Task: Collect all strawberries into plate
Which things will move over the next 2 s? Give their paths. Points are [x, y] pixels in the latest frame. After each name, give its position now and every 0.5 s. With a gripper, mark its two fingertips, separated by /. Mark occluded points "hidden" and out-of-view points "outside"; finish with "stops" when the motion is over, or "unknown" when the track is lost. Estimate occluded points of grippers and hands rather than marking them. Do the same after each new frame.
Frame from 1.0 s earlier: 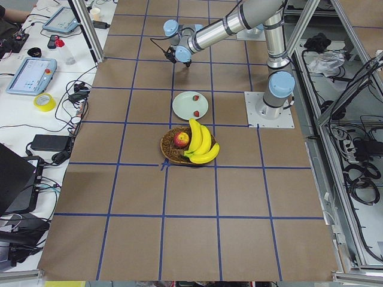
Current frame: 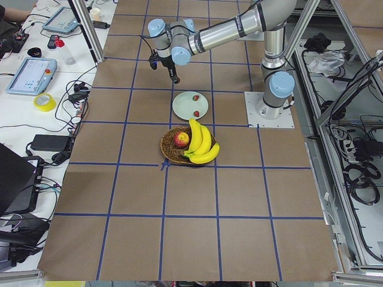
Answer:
red strawberry: [177, 81] [181, 95] [188, 98] [194, 100] [200, 102]
robot's left gripper: [177, 83]/[176, 79] [183, 98]/[183, 94] [182, 98]/[184, 89] [172, 81]/[175, 70] [175, 56]/[176, 43]

